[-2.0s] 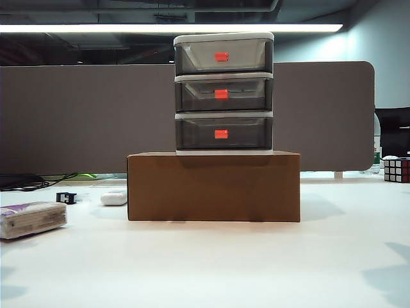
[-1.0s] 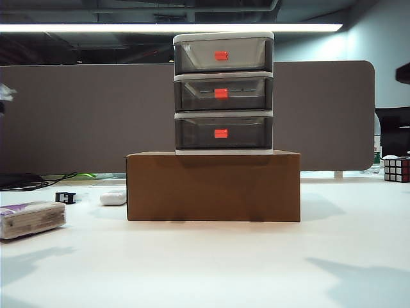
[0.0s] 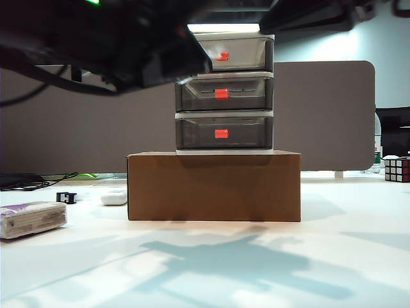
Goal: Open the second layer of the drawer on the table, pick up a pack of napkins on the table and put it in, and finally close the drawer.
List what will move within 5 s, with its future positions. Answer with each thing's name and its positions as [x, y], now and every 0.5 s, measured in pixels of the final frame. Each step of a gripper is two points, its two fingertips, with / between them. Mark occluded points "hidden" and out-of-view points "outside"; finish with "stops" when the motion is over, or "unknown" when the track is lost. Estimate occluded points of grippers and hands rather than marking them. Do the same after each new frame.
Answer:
translucent drawer with red handle: [224, 94] [224, 94] [224, 94] [224, 94] [224, 94] [224, 94] [224, 94] [225, 94] [228, 94] [234, 92] [229, 88]
robot's left gripper: [193, 69]/[208, 64] [204, 97]/[225, 93] [218, 98]/[238, 94] [212, 98]/[232, 96] [216, 96]/[235, 93] [216, 95]/[235, 91] [216, 94]/[235, 91] [217, 94]/[234, 92] [223, 94]/[227, 94] [232, 88]/[235, 88] [220, 80]/[224, 79]
robot's right gripper: [261, 30]/[261, 30] [242, 35]/[242, 35] [253, 32]/[253, 32] [253, 32]/[253, 32] [253, 32]/[253, 32] [253, 35]/[253, 35] [245, 53]/[245, 53] [243, 47]/[243, 47] [244, 51]/[244, 51] [245, 56]/[245, 56] [246, 56]/[246, 56]

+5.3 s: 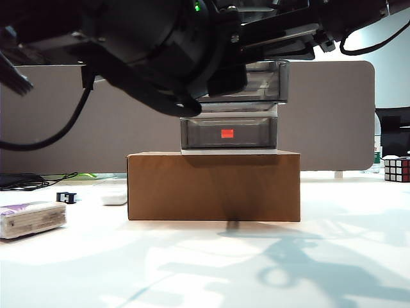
pack of napkins: [28, 219] [28, 219] [28, 219] [28, 219] [28, 219] [28, 219] [28, 219] [42, 183] [97, 81] [168, 17] [219, 43]
robot's left gripper: [220, 80]/[225, 79] [192, 32]/[230, 21] [64, 14]/[75, 11] outside/[9, 109] outside/[27, 162] [4, 202]/[39, 207] [20, 224]/[49, 230] [39, 222]/[50, 223] [96, 20]/[104, 15] [183, 25]/[190, 20] [221, 57]/[227, 55]
robot's right gripper: [246, 56]/[246, 56] [244, 55]/[244, 55] [238, 51]/[238, 51] [239, 38]/[239, 38] [239, 37]/[239, 37] [238, 39]/[238, 39] [238, 39]/[238, 39] [238, 39]/[238, 39] outside outside outside

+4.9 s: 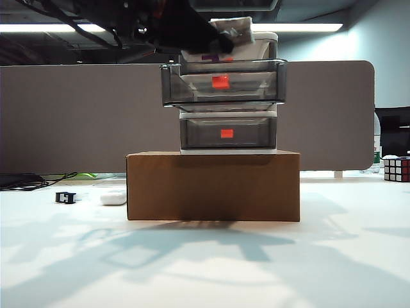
pack of napkins: [218, 40] [223, 52] [227, 70] [231, 87] [232, 88] [233, 91] [234, 97] stops
translucent drawer with red handle: [224, 86] [224, 86] [224, 86] [225, 87] [225, 87] [227, 89] [228, 94] stops
robot's left gripper: [223, 48]/[229, 45] [228, 61]/[234, 62] [226, 61]/[237, 64] [220, 51]/[233, 48] [175, 2]/[175, 1] [197, 90]/[198, 89] [209, 95]/[211, 95] [158, 56]/[159, 56] outside [4, 103]/[6, 102] outside
robot's right gripper: outside outside outside outside outside [227, 41]/[227, 41] [233, 48]/[233, 48] outside outside outside outside

